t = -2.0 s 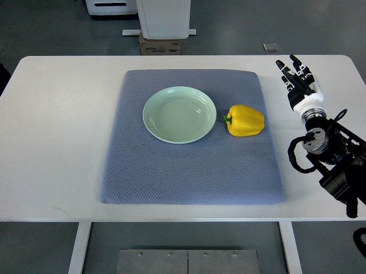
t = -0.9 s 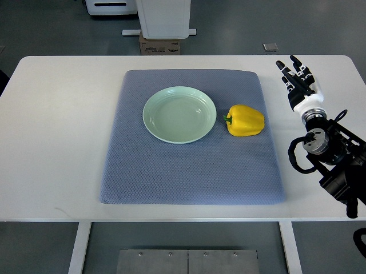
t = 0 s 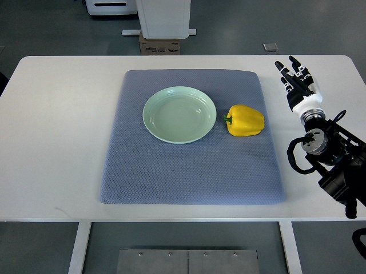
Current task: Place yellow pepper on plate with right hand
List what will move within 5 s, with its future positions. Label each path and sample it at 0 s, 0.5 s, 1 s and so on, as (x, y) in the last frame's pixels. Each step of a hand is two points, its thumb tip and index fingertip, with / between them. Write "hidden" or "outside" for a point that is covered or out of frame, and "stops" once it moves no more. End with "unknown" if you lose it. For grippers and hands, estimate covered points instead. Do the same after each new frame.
five-fingered robot hand: (276, 62)/(289, 56) (275, 63)/(289, 57) (275, 63)/(289, 57) (276, 63)/(289, 56) (264, 66)/(277, 51) (248, 97)/(256, 70) (242, 119)/(243, 90) (244, 127)/(242, 98) (244, 129)/(240, 101) (240, 133)/(235, 106) (235, 134)/(229, 107)

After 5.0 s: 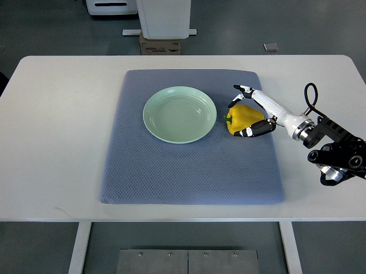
yellow bell pepper: (245, 120) (248, 121) (251, 122) (253, 124) (252, 116) (243, 100) (216, 89) (190, 98) (193, 104) (192, 110) (194, 113)
five-fingered robot hand: (234, 134)/(229, 107) (236, 136)/(231, 110) (237, 136)/(231, 114) (235, 133)/(230, 117) (233, 125)/(230, 108) (225, 107)/(222, 90) (197, 97)/(195, 80) (170, 105)/(168, 88) (174, 112)/(173, 93) (177, 123)/(174, 97) (178, 109)/(181, 82)

